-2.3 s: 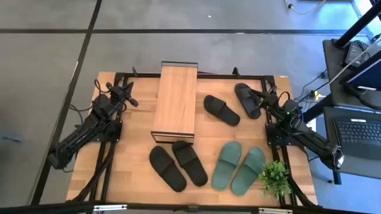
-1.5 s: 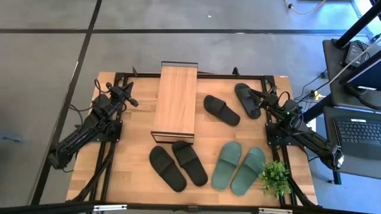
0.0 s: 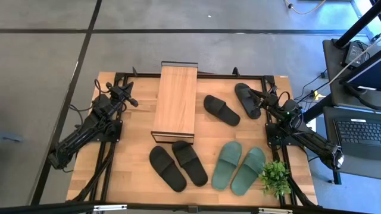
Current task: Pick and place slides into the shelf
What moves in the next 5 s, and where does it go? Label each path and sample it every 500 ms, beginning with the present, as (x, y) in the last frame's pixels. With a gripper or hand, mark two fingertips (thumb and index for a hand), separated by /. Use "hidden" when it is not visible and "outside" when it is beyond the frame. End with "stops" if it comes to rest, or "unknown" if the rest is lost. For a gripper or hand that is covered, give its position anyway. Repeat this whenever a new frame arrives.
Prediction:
robot's right gripper: (248, 91)/(250, 89) (248, 91)/(250, 89) (248, 91)/(250, 89) (248, 91)/(250, 89) (248, 91)/(250, 89) (248, 91)/(250, 89) (248, 91)/(250, 89) (249, 91)/(250, 89) (247, 93)/(252, 86) (247, 91)/(250, 83) (232, 108)/(233, 101)

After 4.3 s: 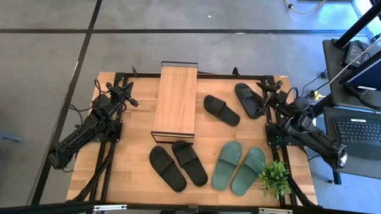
robot's right gripper: (251, 91)/(255, 83) (236, 99)/(237, 91) (232, 124)/(234, 119) (235, 148)/(238, 144) (229, 150)/(233, 144) (227, 151)/(234, 145) (236, 157)/(244, 150) (242, 161)/(252, 152) (243, 171)/(253, 163) (246, 178)/(255, 168) (239, 186)/(247, 175)

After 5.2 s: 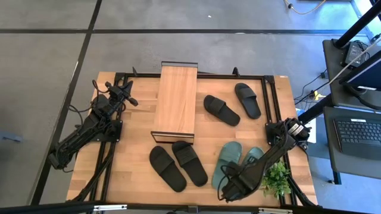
green slide sandal: (248, 171) (248, 171) (248, 171) (248, 171) (248, 170) (246, 170) (234, 165) (219, 150) (207, 132) (201, 110) (192, 79)
robot's right gripper: (244, 182)/(251, 171) (248, 174)/(256, 164) (253, 171)/(260, 161) (252, 170)/(259, 161) (255, 165)/(257, 162) (258, 162)/(258, 161) (242, 157)/(243, 156) (218, 145)/(218, 144) (207, 120)/(207, 119) (203, 95)/(203, 94) (184, 63)/(184, 62)

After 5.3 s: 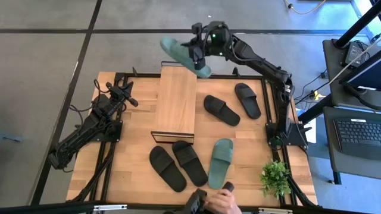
green slide sandal: (185, 58) (186, 61) (185, 64) (184, 64) (181, 65) (179, 68) stops
human hand: (207, 206)/(205, 199) (204, 201)/(201, 194) (201, 199)/(198, 193) (198, 199)/(195, 194) (192, 193)/(188, 188) (189, 188)/(183, 183) (189, 188)/(183, 183) (189, 189)/(185, 185) stops
robot's right gripper: (181, 47)/(181, 46) (182, 51)/(181, 51) (179, 55)/(179, 55) (178, 57)/(178, 57) (174, 59)/(174, 59) (172, 63)/(172, 63) (173, 62)/(172, 61) (173, 63)/(172, 61) (173, 64)/(172, 61) (174, 65)/(171, 60) (174, 67)/(170, 60)

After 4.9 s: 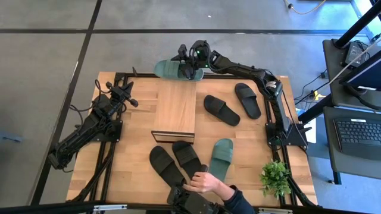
human hand: (190, 190)/(183, 186) (189, 190)/(183, 187) (196, 194)/(192, 188) outside outside outside outside outside outside outside outside
robot's right gripper: (174, 67)/(171, 60) (173, 68)/(170, 61) (179, 64)/(175, 57) (190, 79)/(188, 70) (200, 110)/(199, 101) (208, 141)/(209, 131) (210, 157)/(212, 146) (216, 165)/(219, 155) (222, 163)/(225, 154) (230, 154)/(232, 147) (229, 156)/(231, 148)

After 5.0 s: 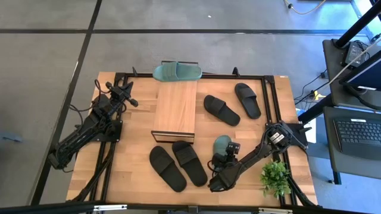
green slide sandal: (221, 160) (221, 160) (221, 159) (218, 164) (207, 161) (202, 121) (188, 82) (180, 78) (176, 84) (175, 85) (176, 88)
robot's right gripper: (229, 156)/(231, 148) (222, 151)/(223, 144) (222, 148)/(222, 145) (221, 149)/(221, 149) (204, 152)/(204, 152) (200, 106)/(200, 106) (176, 67)/(176, 67) (168, 70)/(168, 70) (165, 77)/(164, 77) (164, 84)/(164, 83) (165, 87)/(164, 87)

